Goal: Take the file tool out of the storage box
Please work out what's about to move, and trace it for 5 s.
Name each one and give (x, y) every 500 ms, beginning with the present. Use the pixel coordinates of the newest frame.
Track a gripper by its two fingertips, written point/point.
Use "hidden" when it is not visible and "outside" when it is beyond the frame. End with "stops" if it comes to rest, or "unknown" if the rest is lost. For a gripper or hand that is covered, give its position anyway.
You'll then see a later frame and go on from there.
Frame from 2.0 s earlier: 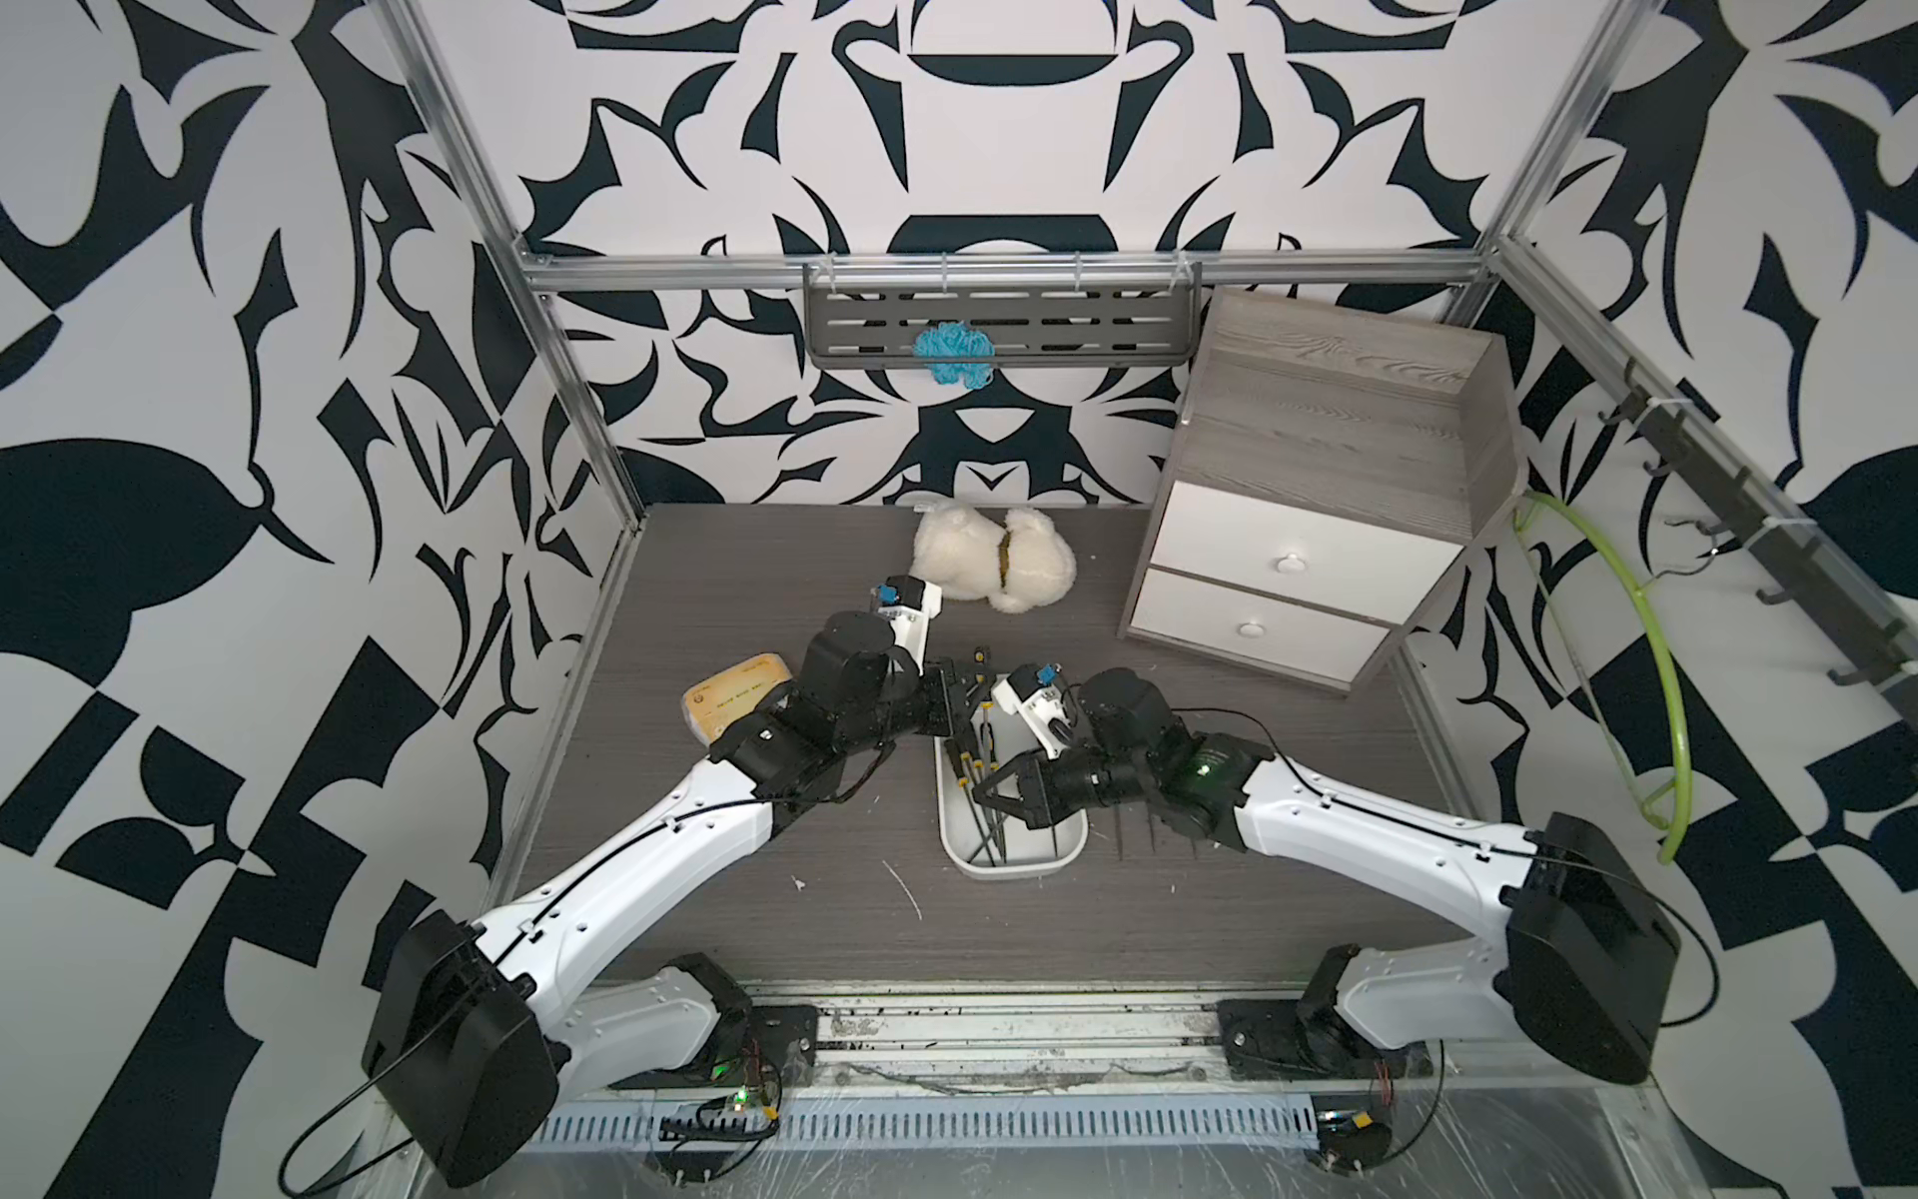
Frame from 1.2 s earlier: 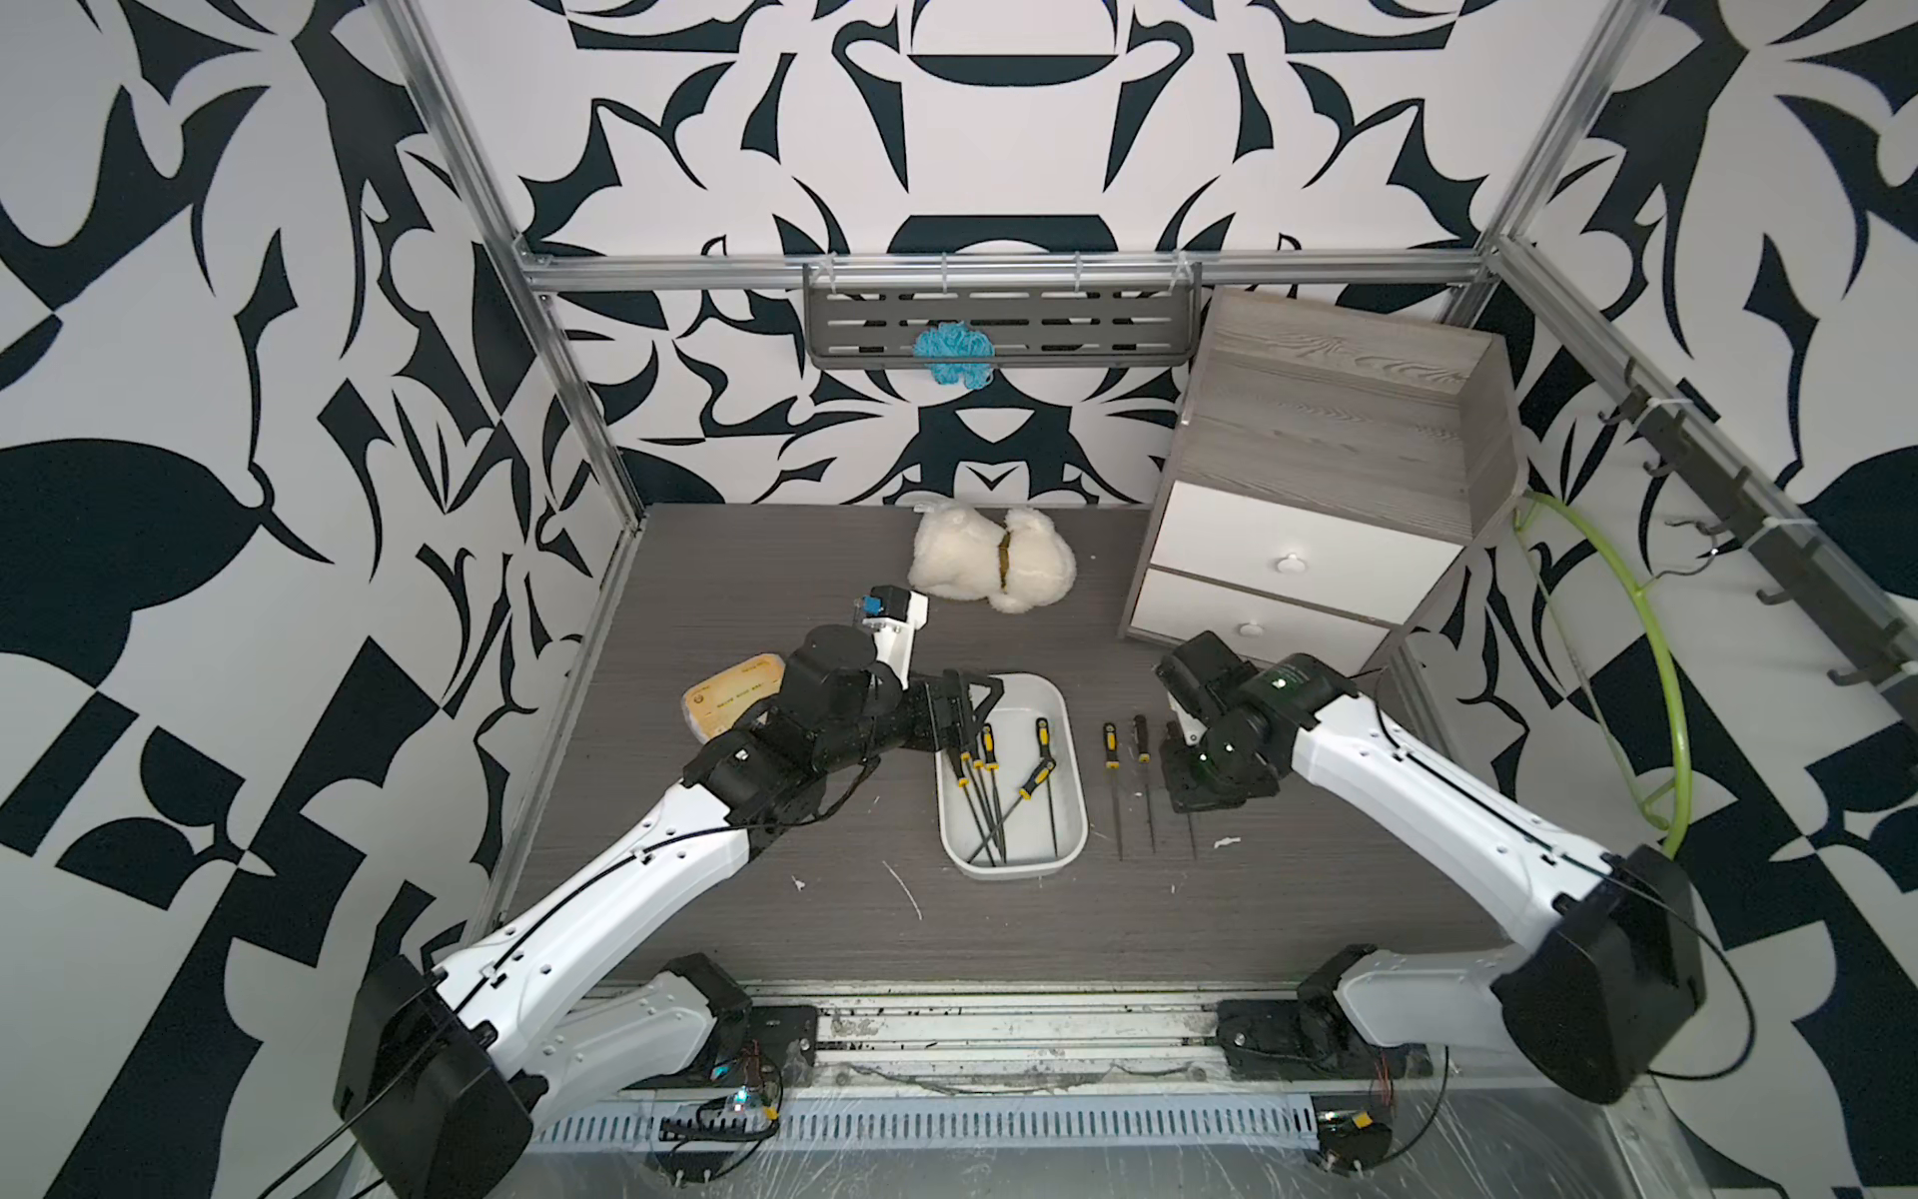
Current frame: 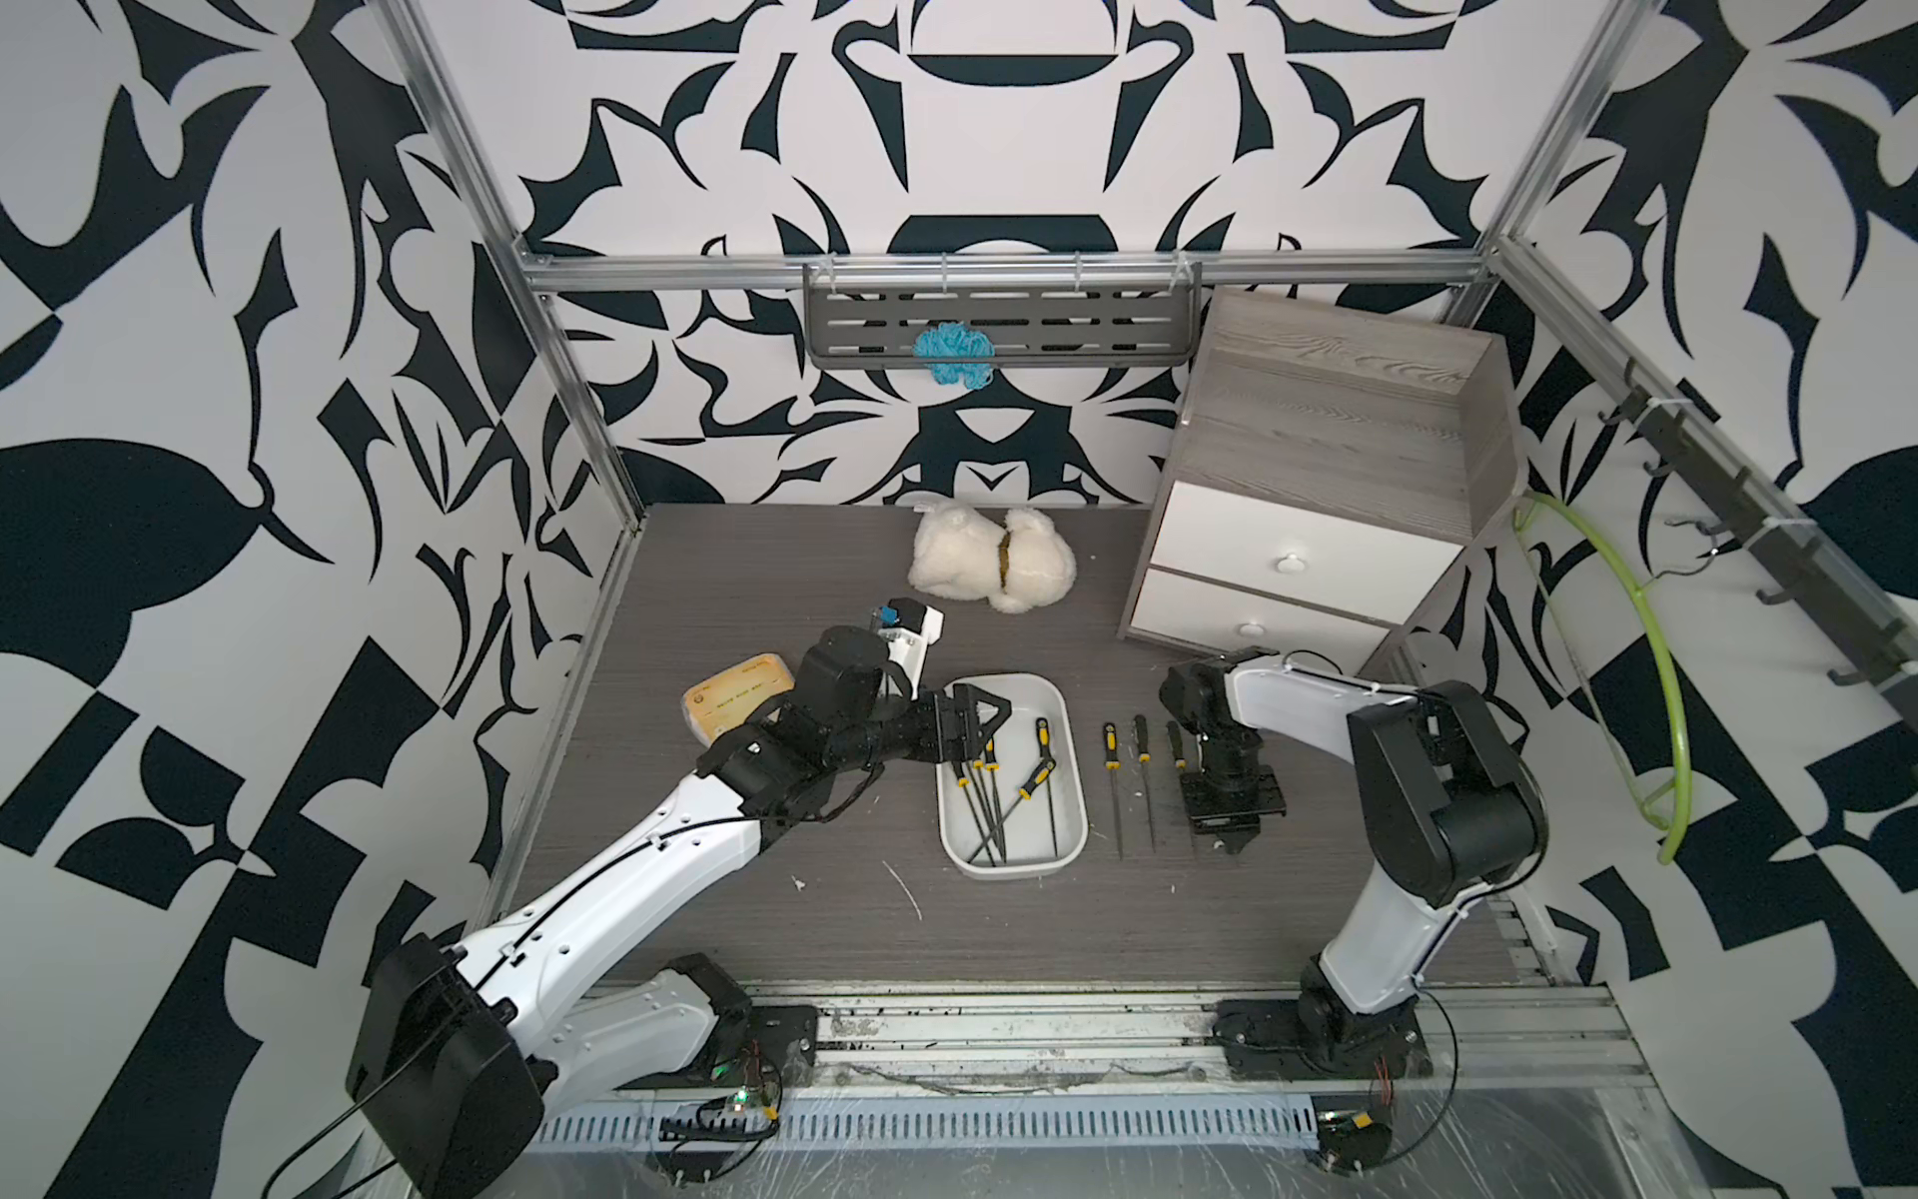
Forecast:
file with black and yellow handle: (1049, 785) (1049, 785) (1049, 785) (1049, 785) (1050, 785) (1051, 784) (1037, 779) (1034, 775) (1017, 751) (1009, 682) (995, 710)
left gripper: (1010, 698)/(1001, 731) (1012, 701)/(1003, 734) (1037, 730)/(1023, 761) (1059, 747)/(1029, 758) (1061, 749)/(1032, 755) (1059, 749)/(1037, 752) (1051, 750)/(1036, 750) (1043, 749)/(1031, 749) (1026, 730)/(1014, 730) (1015, 655)/(1007, 662) (998, 683)/(995, 695)
right gripper: (1226, 836)/(1238, 836) (1221, 839)/(1248, 836) (1210, 782)/(1228, 803) (1181, 744)/(1191, 777) (1159, 748)/(1170, 780) (1150, 755)/(1162, 785) (1148, 755)/(1160, 785) (1147, 755)/(1159, 785) (1145, 755)/(1157, 785) (1121, 760)/(1133, 790) (1029, 779)/(1040, 805)

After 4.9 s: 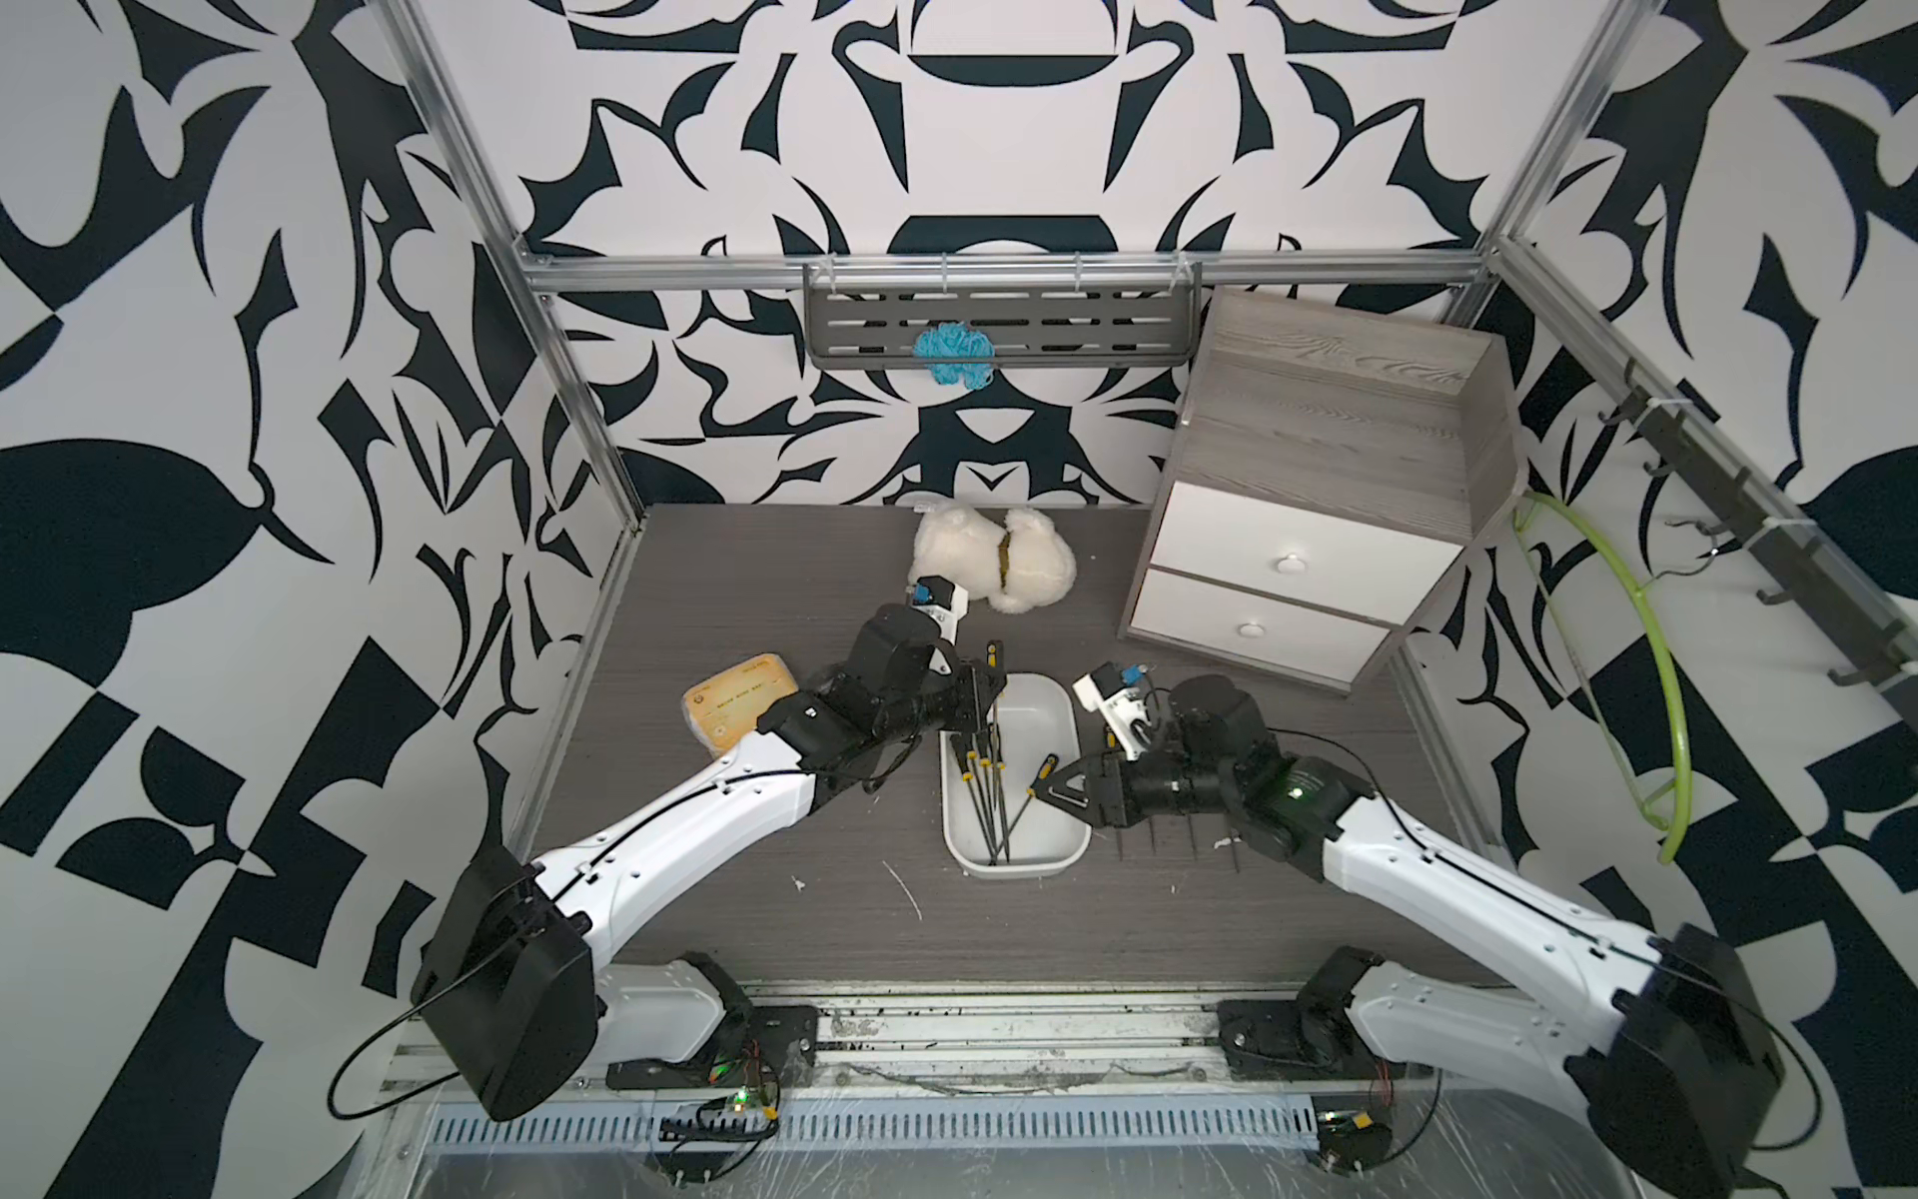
file with black and yellow handle: (995, 710) (995, 707) (992, 710) (989, 710) hidden (1250, 779) (1257, 785) (1264, 793) stops
left gripper: (998, 683)/(995, 695) (998, 680)/(995, 692) (995, 683)/(992, 695) (998, 687)/(995, 724) (1010, 720)/(1001, 753) (1008, 724)/(1001, 757) (1011, 727)/(1003, 760) (1013, 729)/(1004, 762) (1013, 731)/(1004, 764) (1013, 733)/(1004, 766) (992, 752)/(982, 786)
right gripper: (1040, 779)/(1052, 806) (983, 776)/(992, 800) (980, 771)/(984, 783) (1042, 774)/(1048, 782) (1177, 788)/(1189, 793) (1231, 816)/(1243, 815) (1260, 831)/(1272, 828) (1263, 834)/(1281, 829) (1259, 836)/(1287, 828) (1205, 806)/(1237, 805) (1080, 770)/(1109, 783)

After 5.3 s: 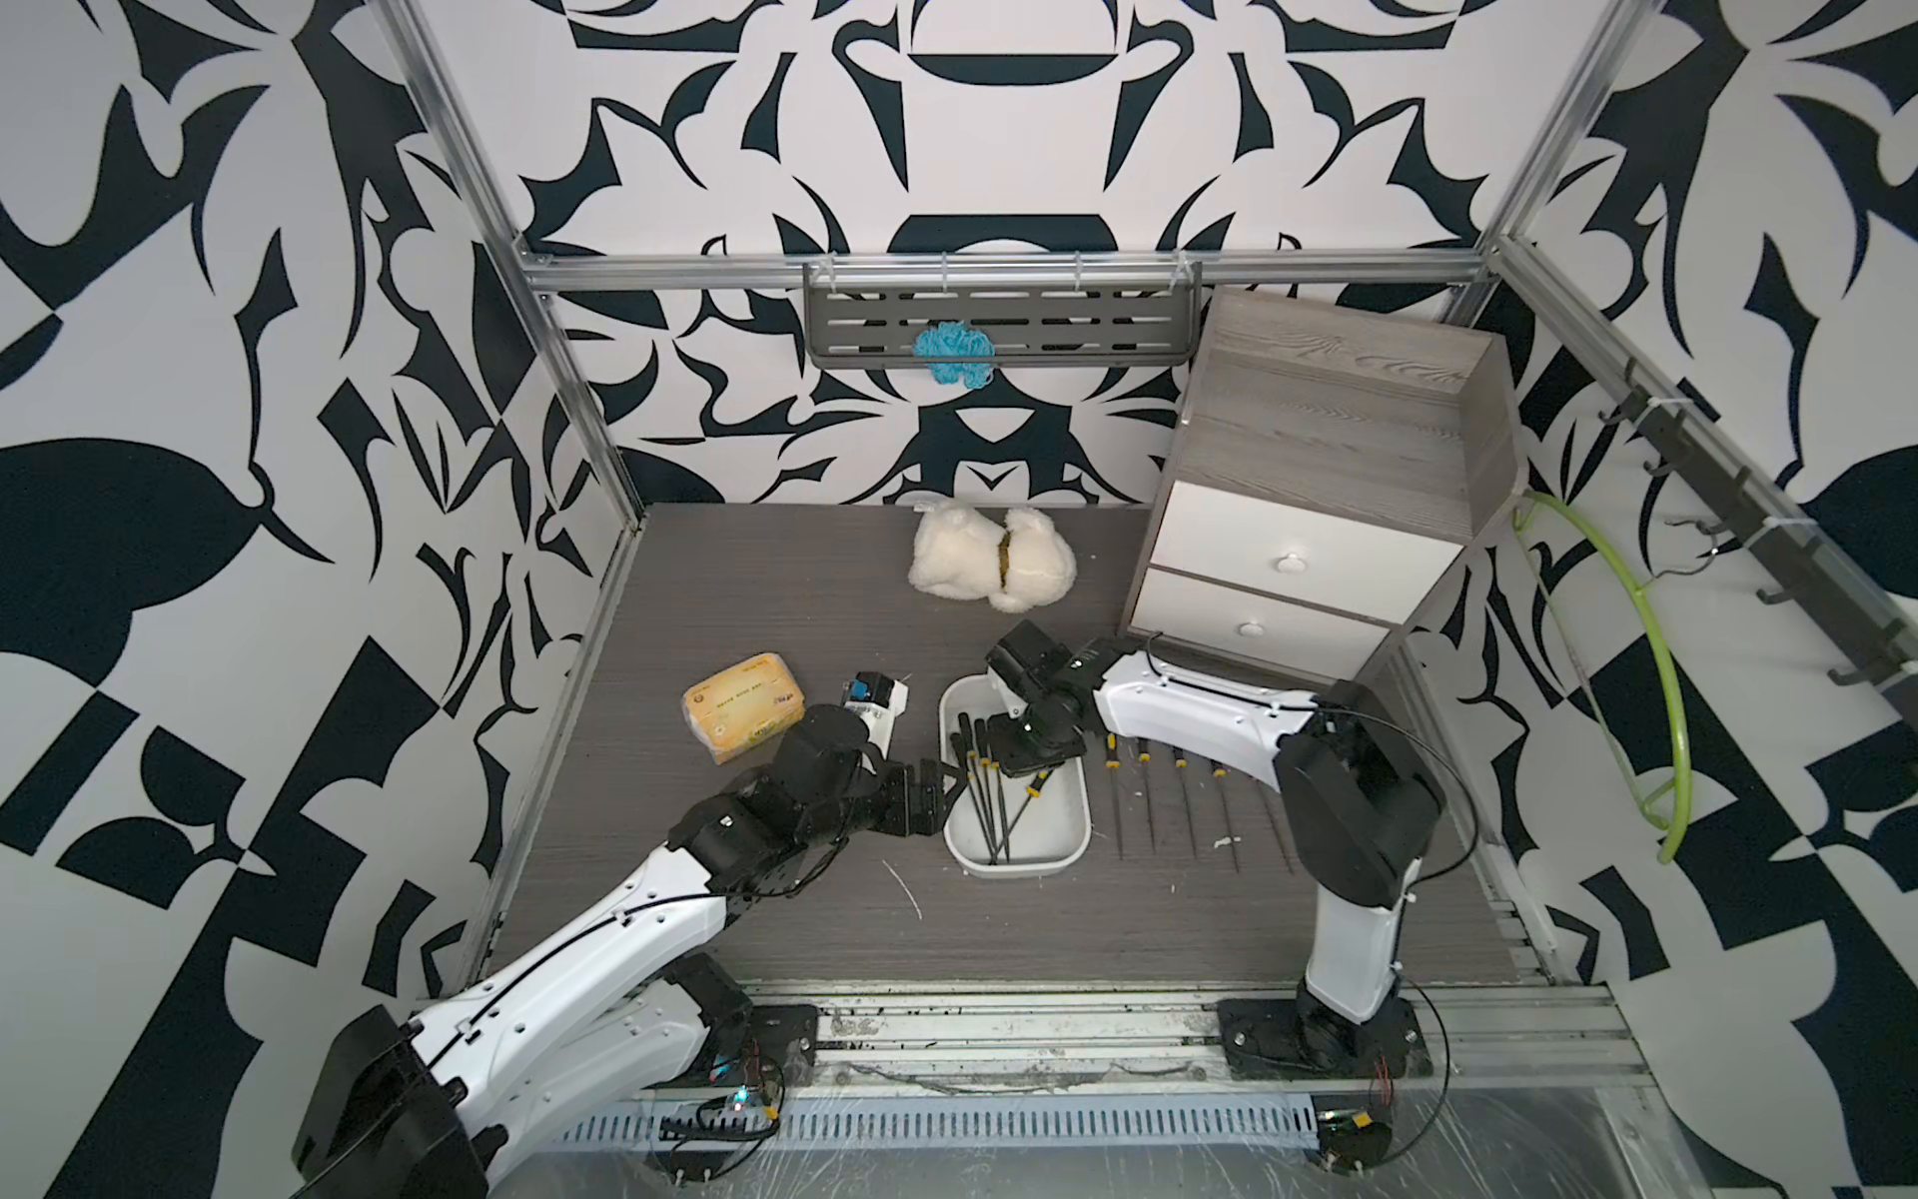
file with black and yellow handle: (998, 788) (998, 788) (1007, 788) (1016, 788) (1025, 788) (1020, 773) (999, 730) (986, 710) (983, 710) (974, 707) (926, 705)
left gripper: (965, 773)/(953, 809) (971, 779)/(959, 812) (971, 779)/(959, 812) (971, 779)/(959, 812) (971, 779)/(959, 812) (976, 779)/(964, 812) (1001, 775)/(987, 806) (1010, 777)/(1000, 799) (1006, 782)/(1004, 794) (993, 782)/(992, 792) (937, 782)/(935, 794)
right gripper: (992, 755)/(1019, 770) (977, 743)/(1007, 752) (988, 745)/(1012, 751) (999, 747)/(1017, 750) (1010, 749)/(1022, 749) (1000, 734)/(1012, 734) (986, 691)/(992, 699) (977, 671)/(980, 683) (974, 669)/(978, 685) (975, 660)/(982, 693) (982, 665)/(993, 695)

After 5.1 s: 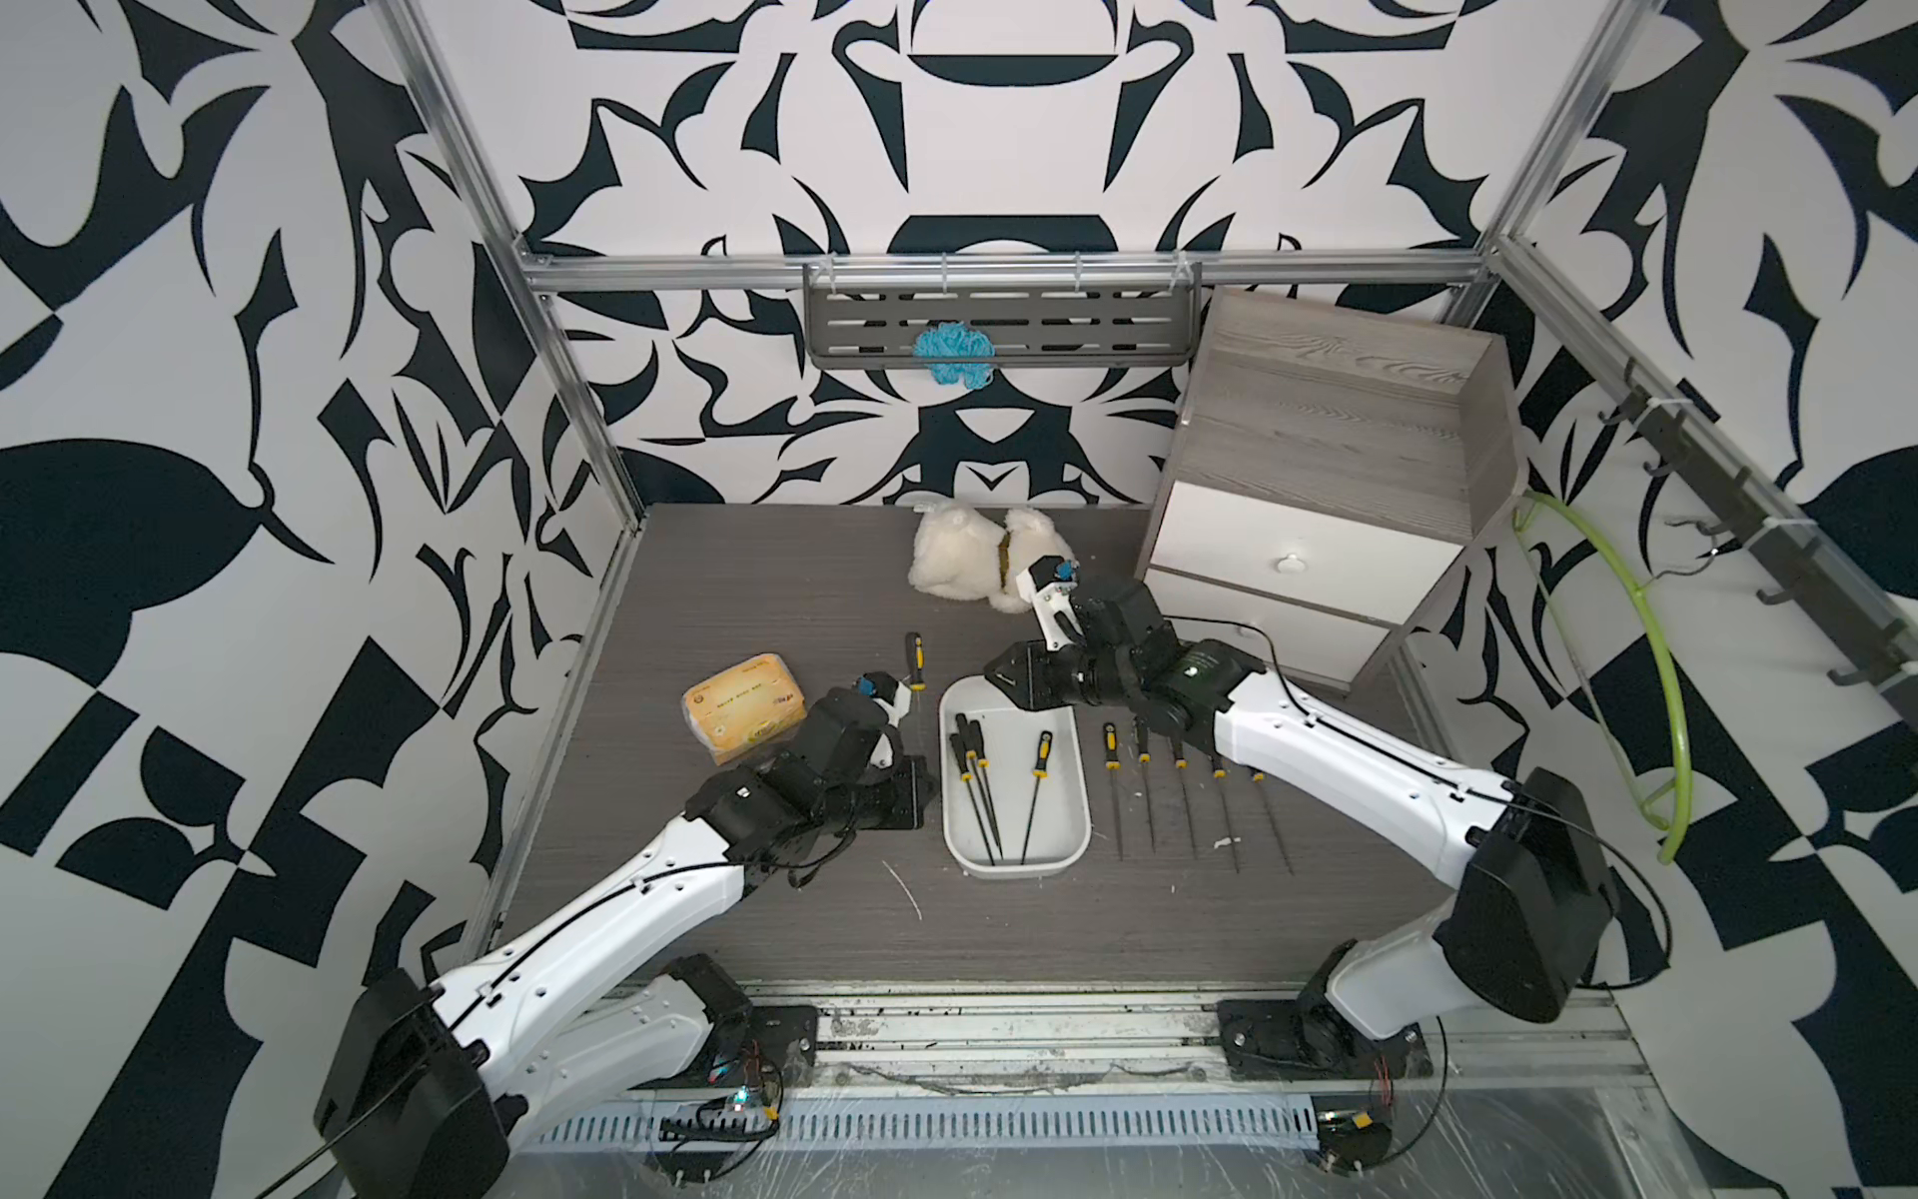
file with black and yellow handle: (917, 704) (908, 773) (923, 779) stops
file with black and yellow handle: (989, 788) (989, 788) (989, 788) (989, 788) (990, 788) (995, 779) (994, 748) (992, 717) (988, 700) (981, 693) (974, 686)
left gripper: (926, 782)/(923, 794) (905, 821)/(896, 827) (923, 821)/(911, 827) (927, 820)/(907, 830) (927, 807)/(903, 822) (926, 770)/(911, 798) (955, 755)/(941, 784) (984, 740)/(971, 770) (996, 736)/(986, 762) stops
right gripper: (983, 665)/(995, 695) (998, 689)/(1013, 716) (998, 722)/(1022, 740) (980, 736)/(1007, 749) (970, 742)/(994, 749) (977, 739)/(988, 740) (976, 703)/(985, 709) (974, 668)/(981, 678) (971, 652)/(976, 664) stops

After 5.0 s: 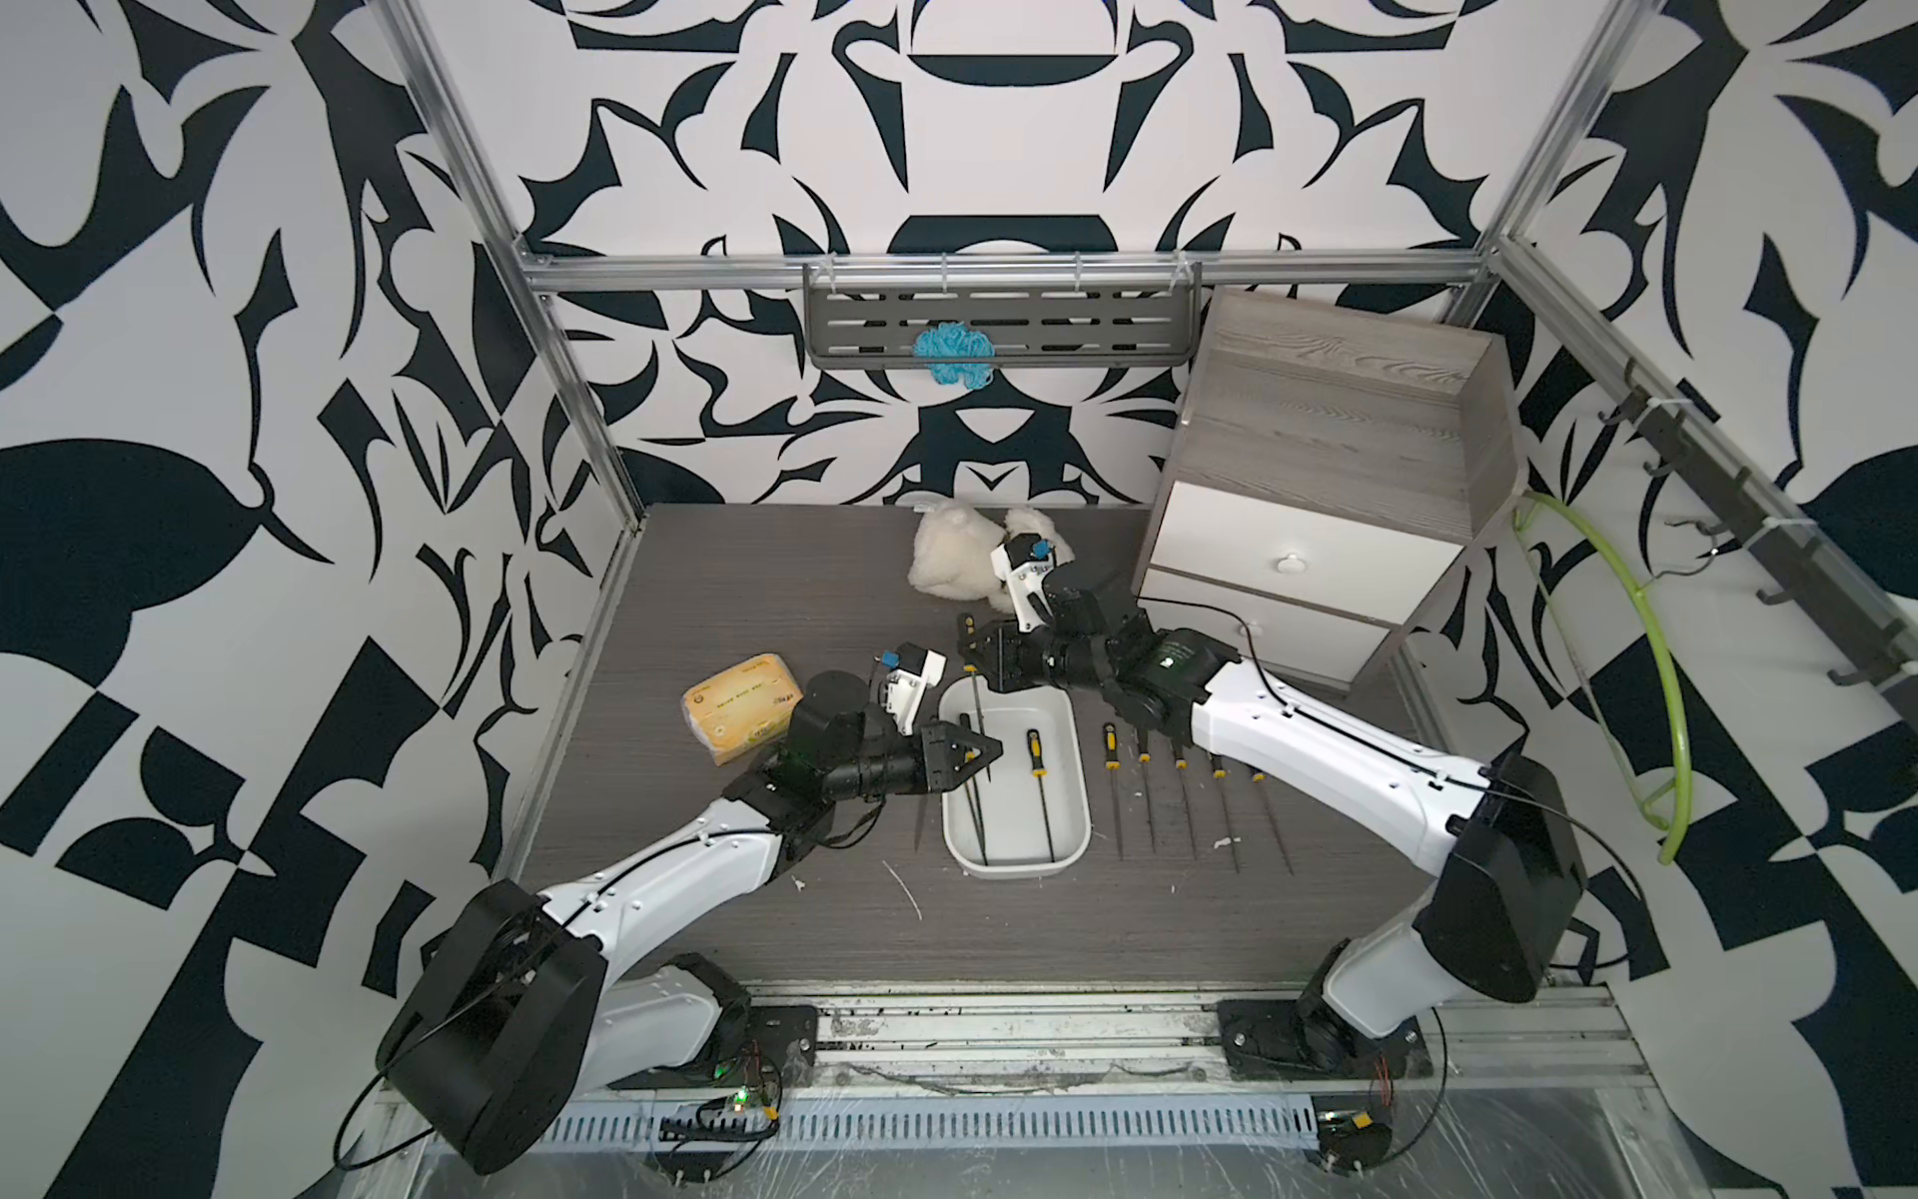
file with black and yellow handle: (974, 686) (968, 692) (914, 748) (895, 776) stops
file with black and yellow handle: (974, 782) (974, 782) (974, 782) (974, 782) (974, 782) (974, 782) (976, 781) (977, 779) (981, 760) (984, 740) (991, 719)
left gripper: (1001, 743)/(998, 755) (989, 752)/(986, 761) (923, 793)/(913, 800) (898, 809)/(886, 814) (899, 809)/(887, 812) (904, 809)/(884, 814) (910, 806)/(881, 814) (911, 806)/(881, 815) (933, 784)/(910, 802) (956, 759)/(941, 788) (989, 753)/(978, 782)
right gripper: (962, 647)/(965, 659) (962, 641)/(971, 677) (977, 691)/(994, 718) (978, 725)/(1002, 743) (967, 733)/(994, 746) (960, 731)/(985, 742) (961, 742)/(978, 744) (962, 747)/(974, 744) (962, 722)/(973, 723) (962, 697)/(971, 701) (974, 677)/(981, 685)

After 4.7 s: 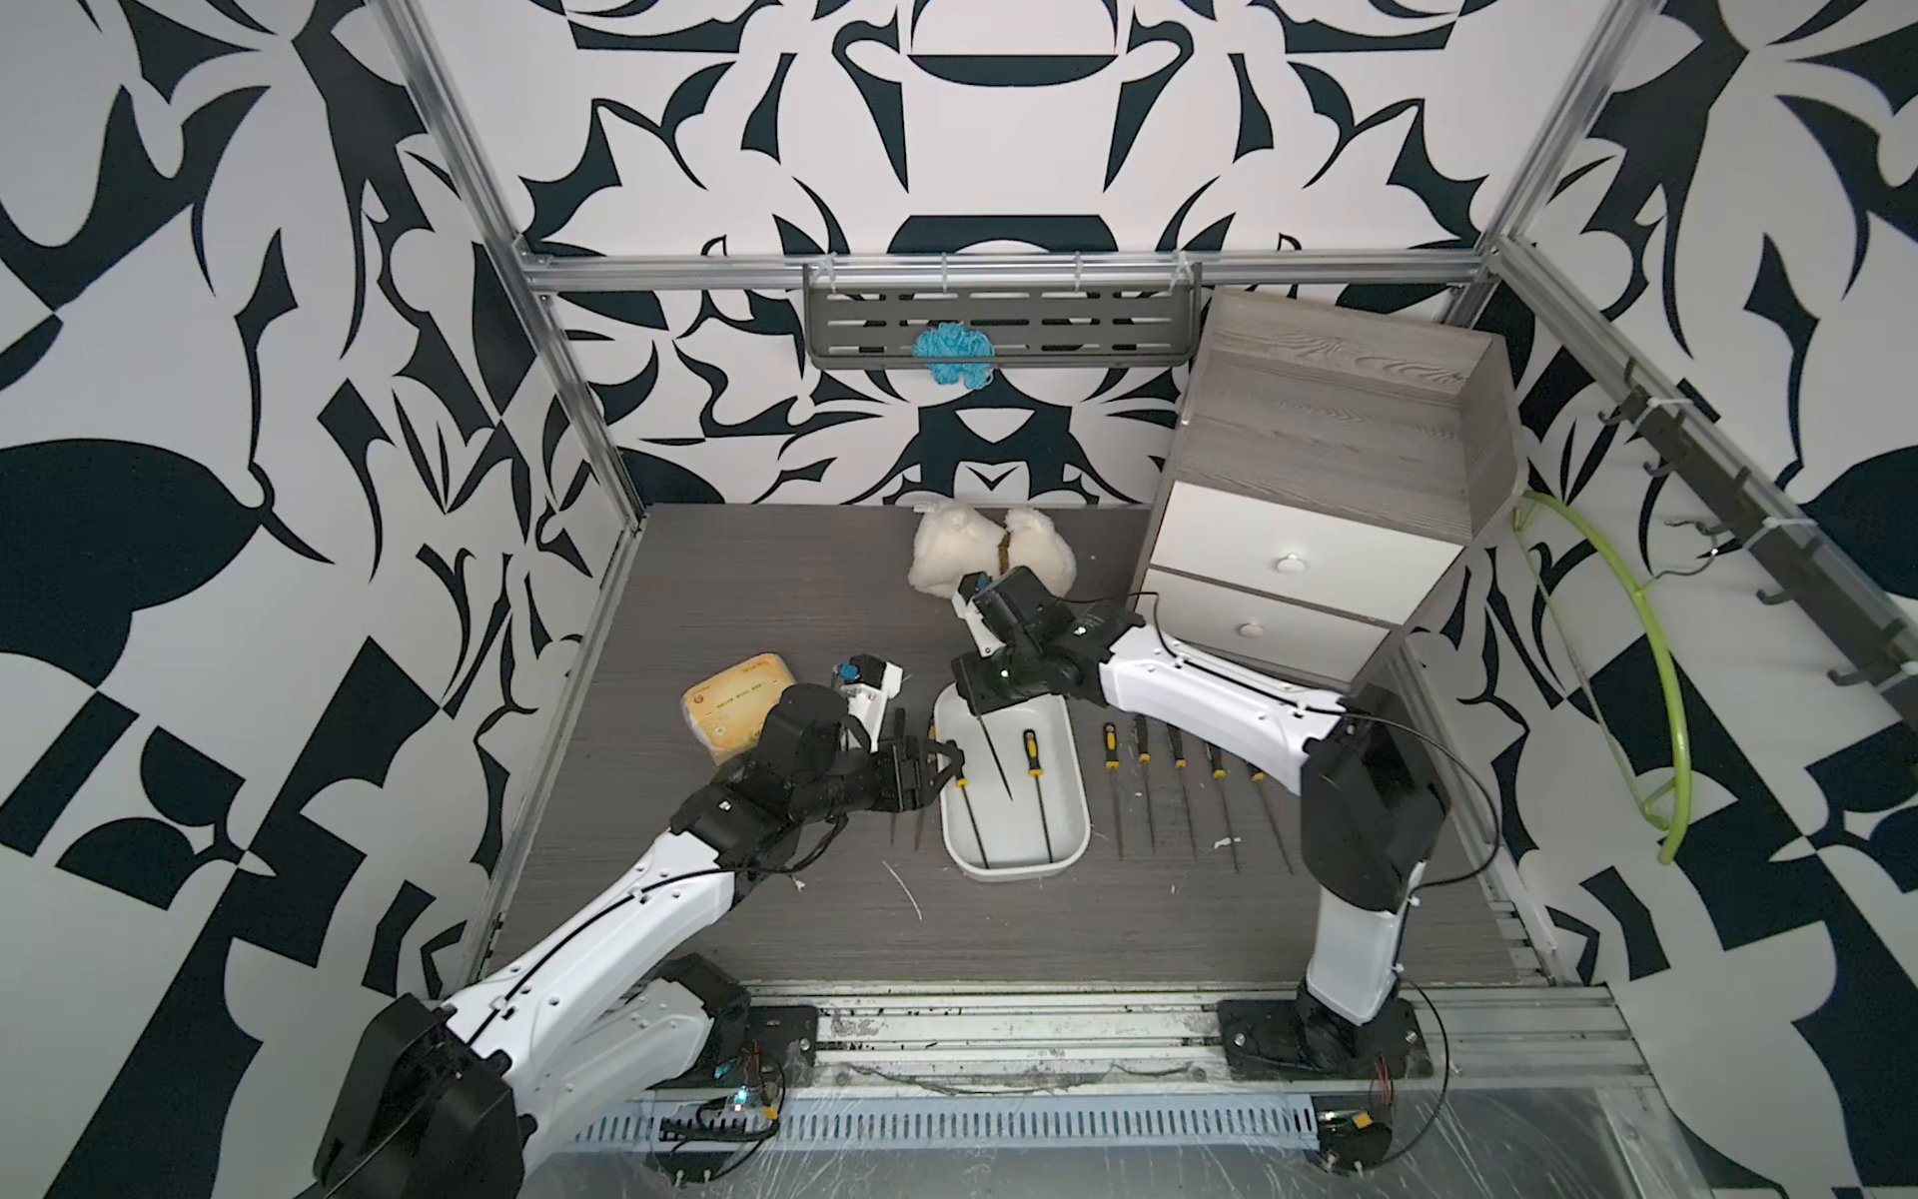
file with black and yellow handle: (986, 731) (994, 711) (1001, 695) (992, 693) (956, 683) hidden (867, 781) stops
left gripper: (965, 749)/(953, 782) (1005, 756)/(995, 782) (1035, 762)/(1027, 781) (1018, 761)/(1015, 770) (958, 764)/(954, 773) (881, 825)/(869, 830) (870, 825)/(858, 828) (876, 821)/(857, 824) (886, 814)/(853, 820) (895, 794)/(867, 809) (905, 776)/(887, 803)
right gripper: (962, 686)/(971, 692) (982, 671)/(988, 681) (997, 658)/(1001, 673) (994, 656)/(1001, 684) (994, 673)/(1004, 703) (1003, 693)/(1015, 722) (992, 708)/(1009, 734) (974, 727)/(997, 748) (956, 754)/(983, 767) stops

